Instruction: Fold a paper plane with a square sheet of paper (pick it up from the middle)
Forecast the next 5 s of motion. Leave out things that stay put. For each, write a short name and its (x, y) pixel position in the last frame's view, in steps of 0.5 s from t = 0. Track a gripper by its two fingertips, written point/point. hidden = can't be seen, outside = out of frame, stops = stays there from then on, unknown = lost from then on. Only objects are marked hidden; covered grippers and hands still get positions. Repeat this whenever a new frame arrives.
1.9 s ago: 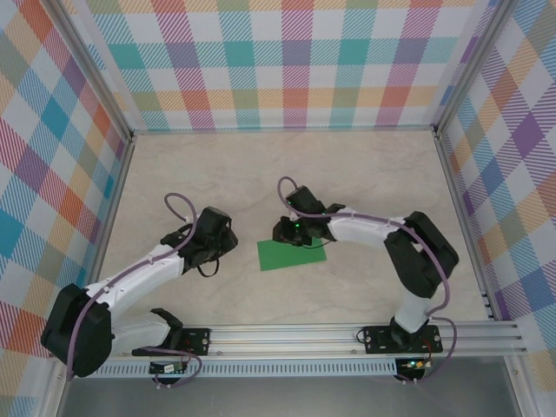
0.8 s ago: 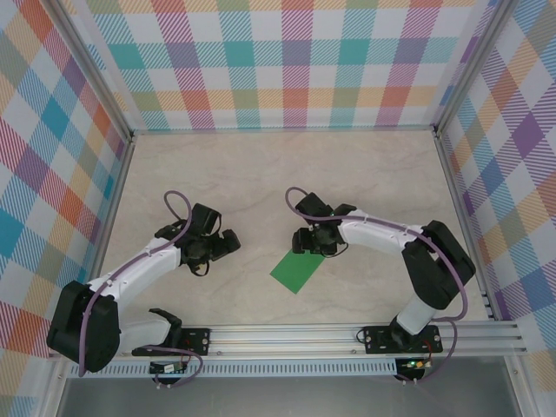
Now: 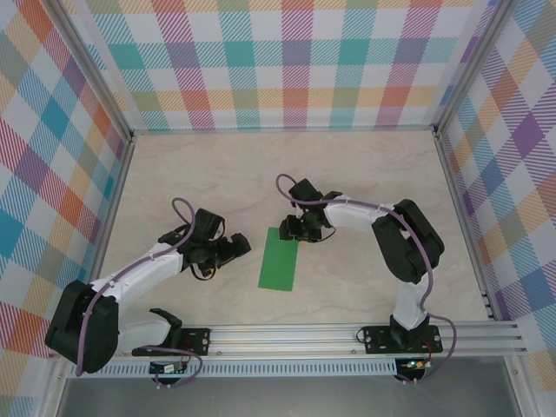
robot's left gripper: (221, 265)/(246, 250) (230, 270)/(253, 255) (241, 277)/(259, 264) (248, 279)/(263, 269) (233, 274)/(247, 263) (220, 271)/(233, 257) (219, 272)/(232, 259) (218, 273)/(231, 260) (218, 274)/(231, 261) (219, 274)/(232, 261) (230, 268)/(241, 256)
robot's right gripper: (284, 238)/(298, 239) (281, 233)/(293, 234) (283, 232)/(295, 234) (285, 230)/(296, 234) (271, 255)/(291, 249) (263, 282)/(284, 266) (263, 283)/(284, 265) (265, 281)/(284, 265) (266, 280)/(284, 265) (267, 276)/(284, 265) (267, 274)/(284, 265)

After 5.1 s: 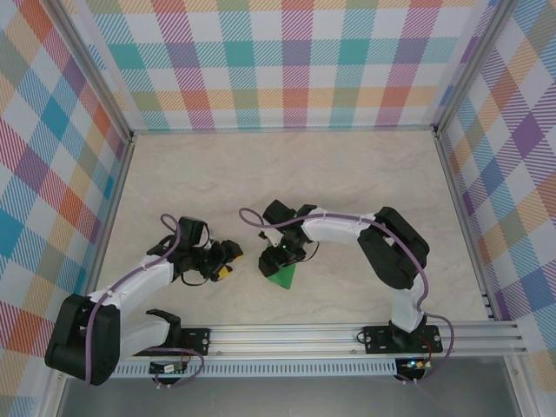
robot's left gripper: (231, 268)/(242, 256) (237, 265)/(246, 254) (253, 269)/(254, 267) (264, 274)/(264, 274) (263, 274)/(263, 274) (264, 274)/(264, 274) (272, 262)/(272, 262) (278, 263)/(278, 263) stops
robot's right gripper: (267, 274)/(284, 265) (269, 274)/(284, 265) (270, 272)/(284, 265) (270, 271)/(284, 265) (273, 251)/(288, 248) (280, 255)/(290, 254) (281, 256)/(291, 255) (282, 252)/(292, 253) (285, 261)/(295, 264) (283, 267)/(291, 269) (286, 269)/(286, 269)

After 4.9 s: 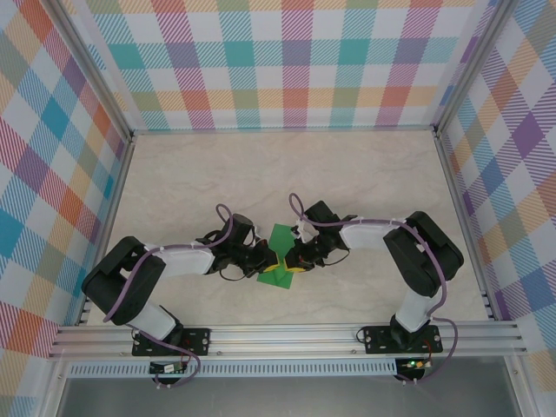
robot's right gripper: (285, 269)/(286, 270) (290, 265)/(290, 265) (292, 264)/(292, 264) (293, 263)/(293, 263) (294, 263)/(294, 263) (294, 260)/(294, 260) stops

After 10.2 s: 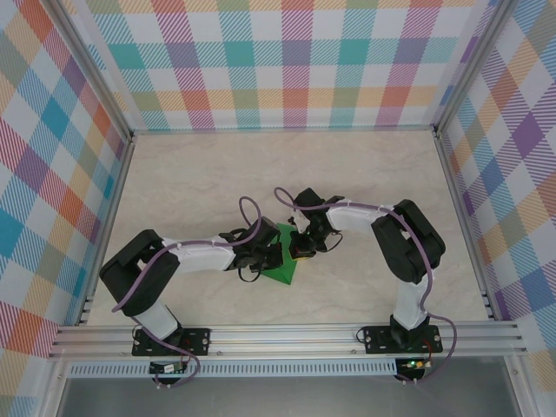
robot's left gripper: (279, 261)/(279, 261) (279, 261)/(279, 261) (279, 261)/(279, 261) (279, 261)/(279, 261) (275, 259)/(277, 259) (263, 249)/(266, 249) (273, 247)/(274, 247) (271, 250)/(271, 250) (255, 241)/(255, 241) (253, 240)/(254, 239) (267, 246)/(267, 246)

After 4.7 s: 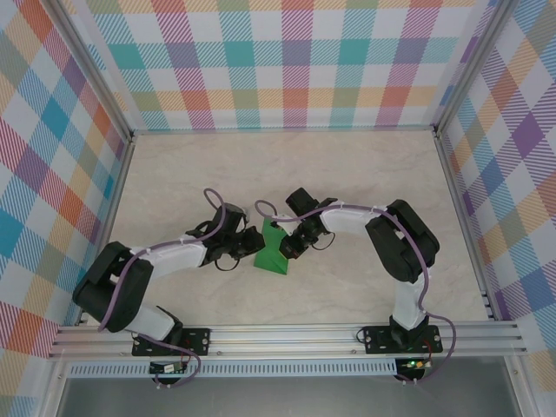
robot's right gripper: (284, 254)/(284, 254) (284, 254)/(284, 253) (279, 243)/(281, 242) (275, 267)/(276, 267) (275, 267)/(276, 267) (277, 270)/(278, 270) (278, 271)/(279, 271) (279, 273)/(280, 272) (284, 277)/(285, 277) (280, 268)/(281, 268) (282, 272)/(282, 272)

